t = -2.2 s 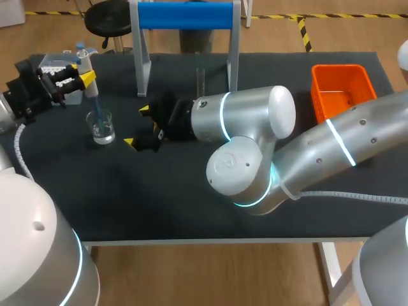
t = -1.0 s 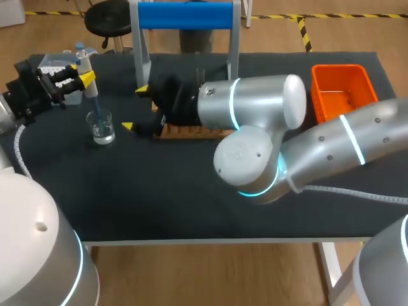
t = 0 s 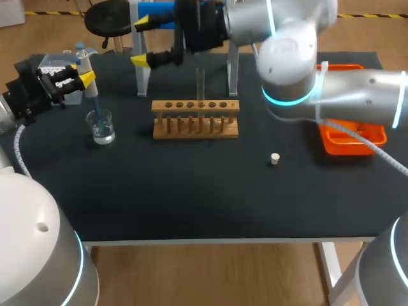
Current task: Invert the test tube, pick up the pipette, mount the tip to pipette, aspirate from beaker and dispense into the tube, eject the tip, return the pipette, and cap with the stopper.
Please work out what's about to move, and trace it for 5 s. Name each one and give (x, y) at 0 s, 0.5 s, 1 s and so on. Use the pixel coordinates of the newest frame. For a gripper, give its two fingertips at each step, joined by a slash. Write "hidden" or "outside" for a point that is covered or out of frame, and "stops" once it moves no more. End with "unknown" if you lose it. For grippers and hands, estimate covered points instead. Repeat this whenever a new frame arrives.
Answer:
robot's right gripper: (130, 60)/(132, 30) (113, 42)/(108, 17) (88, 27)/(85, 18) (70, 27)/(70, 27) (67, 34)/(67, 34) (66, 38)/(66, 38) (65, 42)/(65, 42) (66, 44)/(65, 44) (66, 48)/(66, 48) (68, 54)/(68, 54) (62, 36)/(61, 34)

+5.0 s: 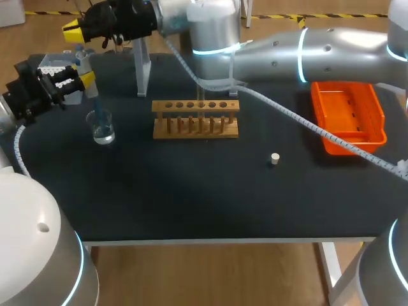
robot's right gripper: (62, 36)/(61, 34) (93, 29)/(86, 9) (150, 44)/(144, 20) (196, 63)/(193, 40) (206, 79)/(204, 55) (204, 88)/(202, 64) (197, 95)/(194, 72) (191, 100)/(189, 77) (188, 103)/(187, 80) stops

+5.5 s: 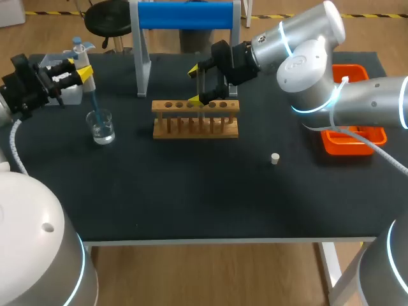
white pipette with blue tip: (86, 75) (94, 53) (103, 31) (126, 20) (155, 14) (181, 8) (194, 4) stops
robot's left gripper: (86, 61)/(91, 66) (85, 39)/(89, 45) (104, 14)/(108, 20) (128, 1)/(132, 6) outside outside outside stops

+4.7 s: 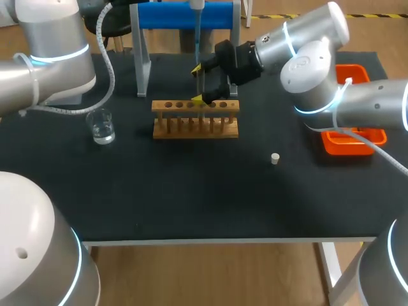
white pipette with blue tip: (197, 3) (197, 3) (197, 3) (198, 4) (199, 5) (198, 8) (197, 11) (196, 11) (196, 11) (200, 12) (199, 14)

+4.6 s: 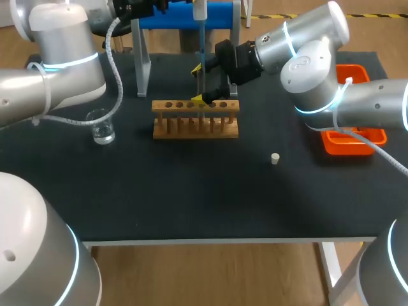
white pipette with blue tip: (200, 12) (199, 14) (198, 15) (198, 18) (198, 20) (198, 23) (198, 25) (198, 27) (198, 28) stops
robot's left gripper: outside outside outside outside outside outside/(205, 3) (202, 1)/(204, 6) (203, 4)/(205, 9) (203, 6)/(205, 10) stops

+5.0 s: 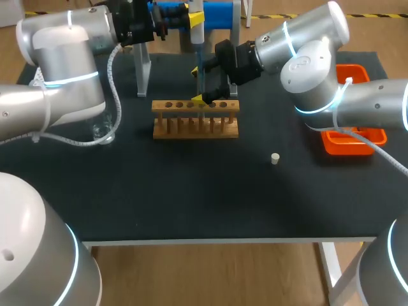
robot's right gripper: (191, 101)/(191, 77) (191, 101)/(191, 77) (191, 101)/(191, 77) (191, 101)/(191, 77) (195, 96)/(195, 73) (219, 89)/(219, 65) (241, 62)/(240, 35) (246, 30)/(247, 4) (240, 7)/outside outside outside

